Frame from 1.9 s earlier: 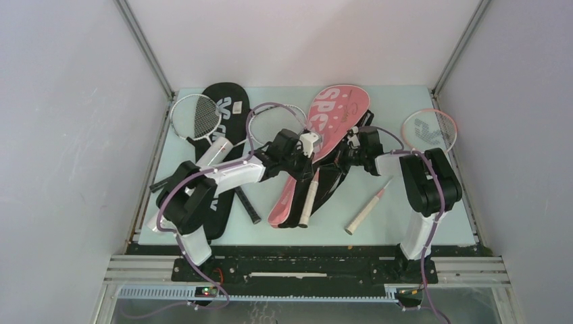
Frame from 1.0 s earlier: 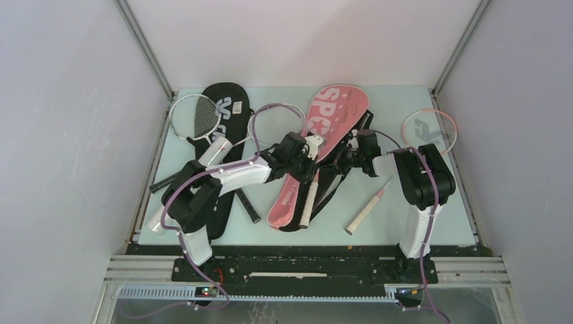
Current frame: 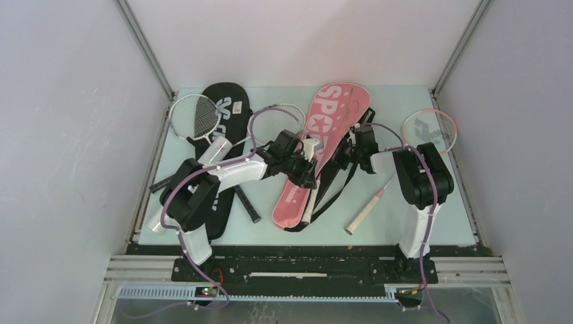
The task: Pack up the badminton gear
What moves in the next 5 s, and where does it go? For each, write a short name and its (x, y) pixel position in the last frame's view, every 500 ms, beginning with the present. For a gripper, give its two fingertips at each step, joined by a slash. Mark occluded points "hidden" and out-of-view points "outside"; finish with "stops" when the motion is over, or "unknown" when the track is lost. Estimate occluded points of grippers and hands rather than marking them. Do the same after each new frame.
pink badminton racket: (405, 163) (405, 163) (405, 163) (405, 163) (405, 163) (404, 164) (403, 165) (399, 162) (384, 163) (363, 184) (367, 192)
robot's left gripper: (312, 184)/(317, 187) (318, 184)/(318, 184) (323, 179)/(323, 179) (319, 171)/(319, 171) (320, 170)/(320, 170) (317, 174)/(317, 174) (316, 176)/(316, 176) (313, 170)/(313, 170) (310, 170)/(310, 170) stops
robot's right gripper: (320, 160)/(320, 160) (319, 158)/(319, 158) (315, 152)/(323, 160) (339, 147)/(351, 150) (397, 153)/(409, 160) (401, 159)/(413, 165) (406, 160)/(407, 161) (403, 160)/(403, 160) (383, 162)/(383, 162) (361, 180)/(361, 180) (365, 187)/(365, 187)

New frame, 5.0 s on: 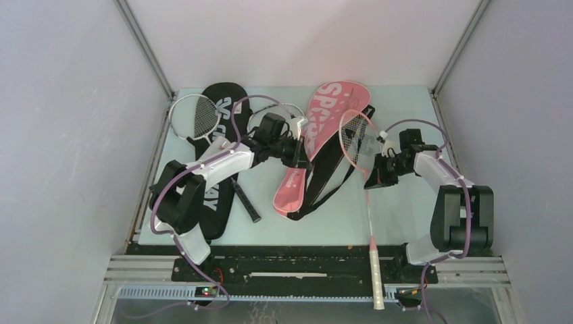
pink racket bag: (327, 144) (329, 141) (329, 133) (329, 132) (328, 134) (327, 139) (327, 143) stops
pink badminton racket: (367, 192) (368, 193) (368, 194) (363, 199) (360, 202) (359, 198) (351, 183) (340, 160) (340, 147) (338, 152) (339, 153)
robot's left gripper: (311, 166)/(311, 166) (316, 156)/(316, 156) (317, 138)/(317, 138) (317, 137)/(317, 137) (316, 139)/(316, 139) (318, 160)/(318, 160) (320, 172)/(320, 172) (326, 174)/(326, 174) (329, 174)/(329, 174) (330, 176)/(330, 176) (328, 179)/(328, 179)
robot's right gripper: (365, 187)/(365, 187) (366, 188)/(366, 188) (369, 187)/(369, 187) (361, 194)/(361, 194) (358, 196)/(358, 196) (355, 190)/(355, 190) (345, 172)/(345, 172) (340, 149)/(340, 149) (341, 135)/(341, 135) (334, 133)/(344, 138) (354, 154)/(366, 157)

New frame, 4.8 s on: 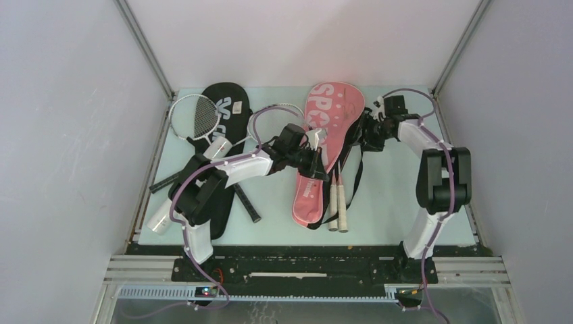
pink racket bag: (329, 145) (329, 145) (329, 145) (329, 145) (340, 148) (350, 149) (349, 149) (347, 152) stops
pink badminton racket: (335, 152) (335, 152) (335, 152) (336, 152) (344, 153) (352, 151) (348, 150) stops
pink badminton racket: (338, 153) (340, 152) (341, 151) (343, 149) (351, 154) stops
robot's left gripper: (328, 179)/(328, 179) (328, 179)/(328, 179) (328, 178)/(328, 178) (328, 177)/(328, 177) (330, 179)/(330, 180) (326, 181)/(328, 181) (321, 174)/(324, 175) (321, 173)/(323, 174) (310, 167)/(319, 174) (318, 152)/(327, 171) (331, 171)/(338, 184)
robot's right gripper: (350, 145)/(361, 149) (354, 168)/(367, 169) (367, 172)/(367, 172) (383, 154)/(383, 154) (371, 145)/(371, 145) (369, 136)/(369, 136) (367, 134)/(367, 134) (363, 125)/(363, 125) (357, 120)/(357, 120) (351, 117)/(351, 117) (352, 117)/(352, 117)

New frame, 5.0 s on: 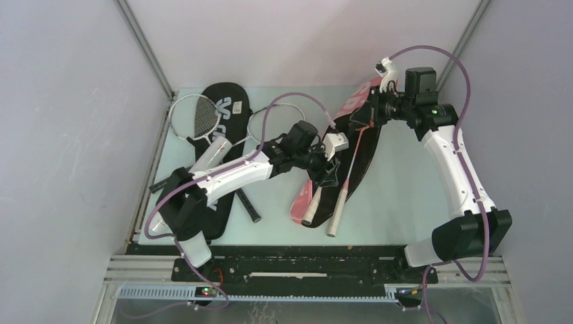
pink badminton racket: (344, 152) (348, 147) (351, 143) (352, 143) (352, 143) (355, 148) (359, 154) (360, 158) (356, 157) (354, 156) (352, 154)
robot's left gripper: (332, 173)/(337, 183) (333, 182)/(333, 182) (336, 163)/(336, 163) (336, 162)/(336, 162) (336, 162)/(336, 162) (332, 163)/(332, 163) (314, 171)/(318, 179) (322, 161)/(332, 181) (328, 160)/(343, 182) (324, 167)/(338, 188) (323, 169)/(324, 171)
robot's right gripper: (353, 117)/(353, 117) (356, 123)/(356, 123) (367, 152)/(380, 152) (367, 165)/(377, 170) (367, 146)/(376, 154) (368, 146)/(368, 146) (385, 137)/(385, 137) (381, 137)/(381, 137) (379, 133)/(379, 133) (379, 132)/(379, 132) (381, 136)/(381, 136)

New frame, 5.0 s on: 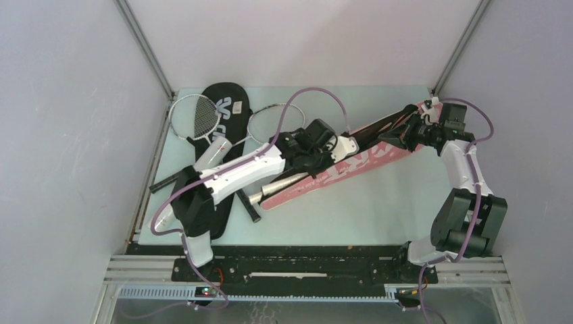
pink racket bag: (354, 158) (354, 167) (354, 168) (355, 168) (356, 168) (356, 168) (356, 168) (358, 166) (360, 163) (362, 165) (365, 169)
pink badminton racket: (354, 153) (350, 160) (350, 162) (352, 163) (353, 164) (354, 164) (354, 164) (356, 162) (360, 160) (361, 163) (363, 166)
robot's left gripper: (322, 168)/(323, 170) (314, 168)/(317, 181) (303, 158)/(309, 180) (292, 165)/(297, 179) (291, 167)/(294, 176) (291, 169)/(294, 175) (293, 172)/(293, 172) (294, 153)/(294, 153) (275, 123)/(275, 123) (266, 124)/(266, 124) (262, 134)/(267, 137)
robot's right gripper: (380, 137)/(380, 137) (377, 149)/(377, 149) (379, 158)/(379, 158) (382, 162)/(382, 162) (383, 163)/(383, 163) (383, 163)/(383, 163) (384, 163)/(384, 163) (385, 163)/(385, 163) (386, 163)/(386, 163) (389, 163)/(389, 163) (392, 161)/(392, 161)

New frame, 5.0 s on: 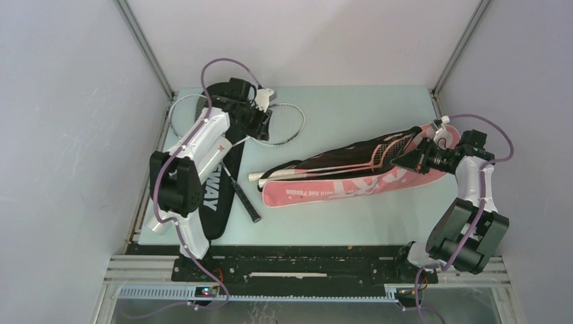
robot's left gripper: (262, 135)/(269, 139) (272, 145)/(282, 159) (286, 156)/(292, 175) (282, 158)/(291, 176) (283, 166)/(293, 181) (288, 168)/(299, 179) (289, 181)/(299, 193) (307, 196)/(314, 210) (329, 204)/(334, 221) (294, 155)/(307, 173) (263, 143)/(280, 159)
robot's right gripper: (392, 161)/(392, 161) (392, 165)/(392, 165) (391, 163)/(391, 163) (383, 146)/(392, 149) (410, 158)/(428, 166) (417, 188)/(434, 199) (406, 184)/(422, 195) (396, 136)/(411, 141) (381, 119)/(396, 122) (357, 137)/(375, 135) (327, 176)/(345, 167)

